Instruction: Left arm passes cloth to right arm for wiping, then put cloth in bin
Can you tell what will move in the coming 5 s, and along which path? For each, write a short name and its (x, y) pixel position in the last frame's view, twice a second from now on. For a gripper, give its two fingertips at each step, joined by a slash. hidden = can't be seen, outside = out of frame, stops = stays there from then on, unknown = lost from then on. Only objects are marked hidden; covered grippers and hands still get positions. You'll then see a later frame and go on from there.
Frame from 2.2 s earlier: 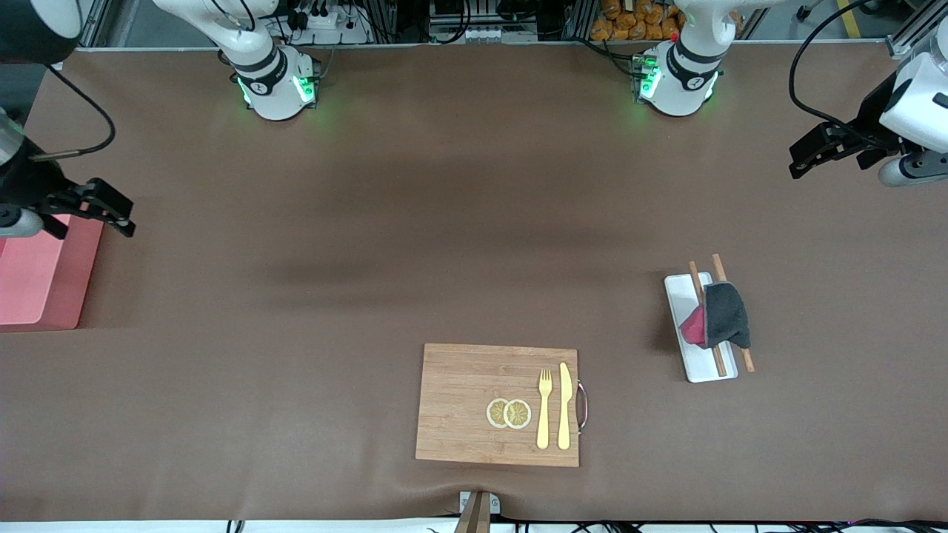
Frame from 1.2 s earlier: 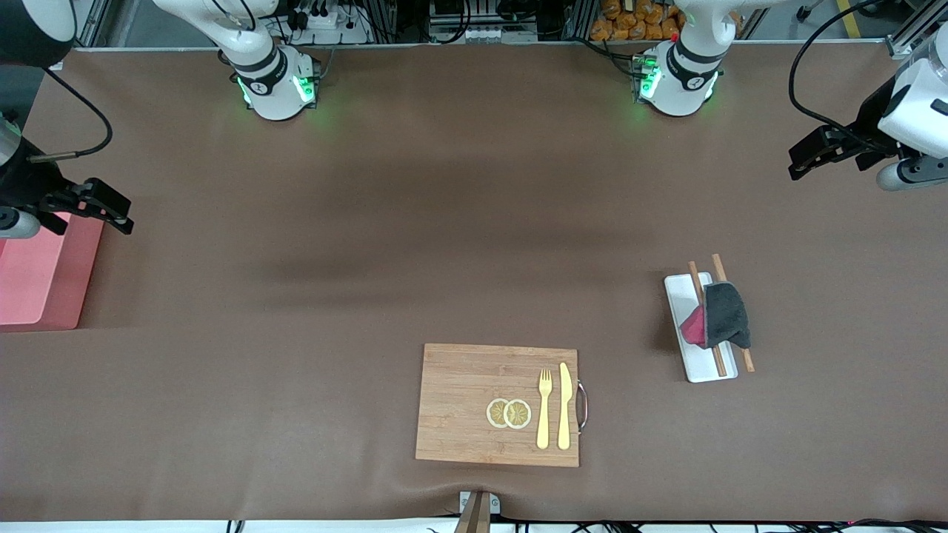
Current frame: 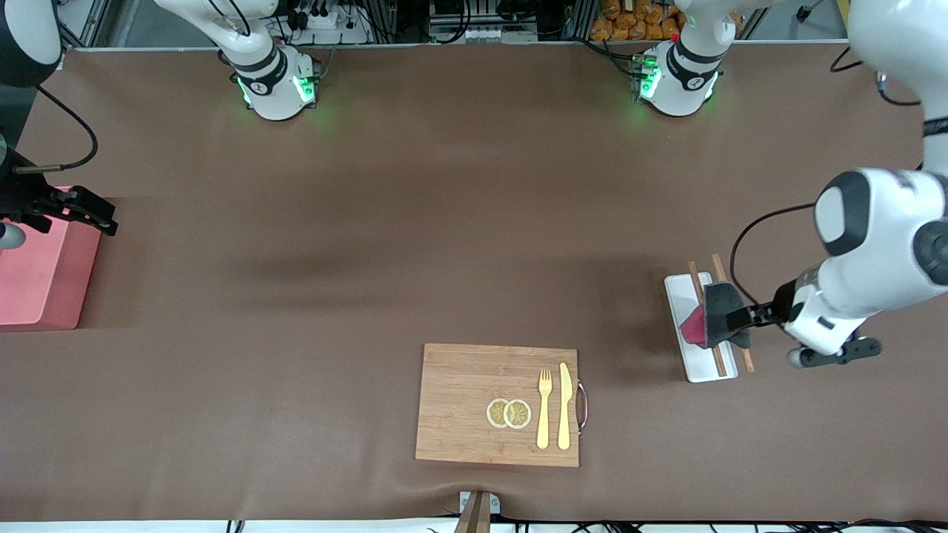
grey and pink cloth: (718, 317) (718, 317) (717, 317) (716, 316) (714, 316) (703, 318) (652, 312) (577, 296) (479, 283) (436, 276) (438, 276)
robot's left gripper: (732, 326)/(777, 318) (724, 333)/(761, 328) (728, 332)/(752, 329) (735, 332)/(743, 331) (735, 333)/(738, 332) (723, 334)/(726, 334) (665, 324)/(667, 323) (598, 307)/(600, 305) (493, 289)/(495, 287) (444, 279)/(445, 277) (437, 277)/(438, 275)
robot's right gripper: (51, 228)/(112, 230) (90, 221)/(142, 238) (131, 214)/(174, 237) (166, 200)/(201, 231) (208, 195)/(238, 232) (248, 194)/(273, 236) (293, 194)/(310, 241) (350, 211)/(362, 259) (404, 231)/(410, 278) (430, 240)/(434, 284) (440, 259)/(440, 270)

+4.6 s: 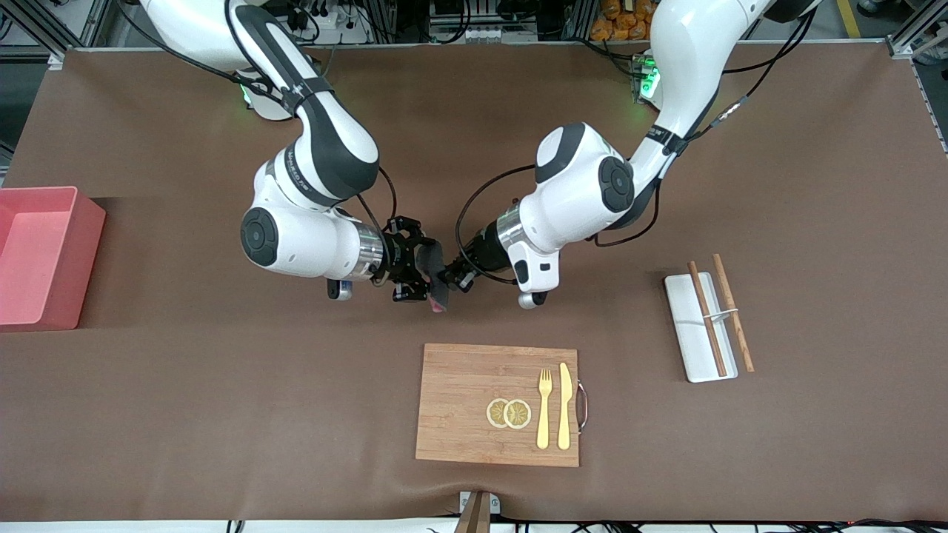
grey and pink cloth: (434, 275) (440, 277) (391, 292) (349, 300) (303, 306) (210, 306) (148, 306) (217, 310) (274, 313) (258, 306) (112, 286)
robot's left gripper: (441, 277)/(442, 275) (437, 277)/(438, 275) (439, 292)/(446, 278) (517, 313)/(538, 276) (606, 303)/(642, 278) (675, 280)/(723, 265) (761, 240)/(815, 231) (769, 217)/(824, 207) (789, 205)/(845, 192) stops
robot's right gripper: (431, 243)/(435, 284) (438, 264)/(438, 268) (390, 279)/(391, 283) (331, 293)/(333, 296) (292, 303)/(294, 305) (199, 306)/(201, 308) (104, 307)/(108, 309) (173, 315)/(176, 317) (274, 314)/(276, 316) (247, 313)/(249, 315) (80, 311)/(84, 313)

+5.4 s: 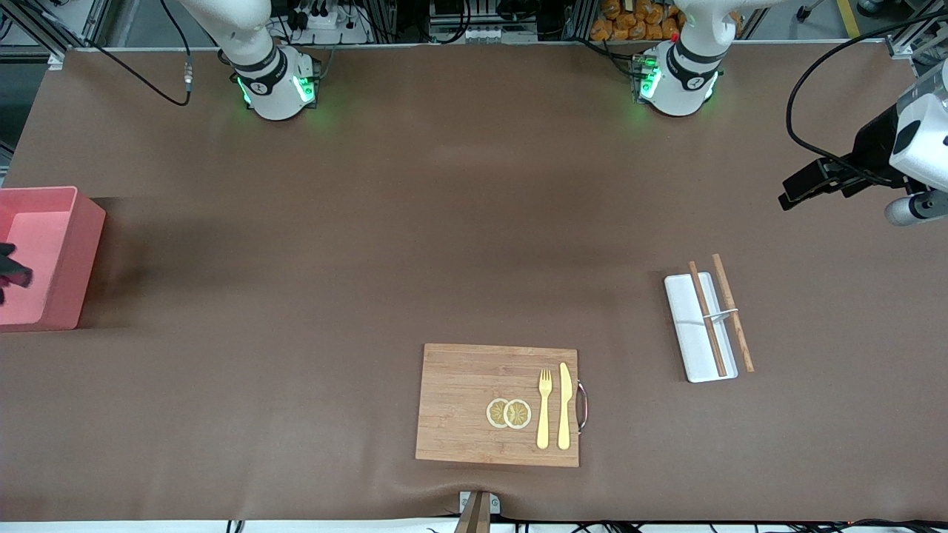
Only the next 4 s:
grey and pink cloth: (7, 271) (18, 271) (29, 271) stops
robot's right gripper: outside outside outside outside (25, 286)/(78, 287) (77, 265)/(127, 269) (59, 212)/(115, 214) (99, 223)/(158, 222) (67, 226)/(134, 228)

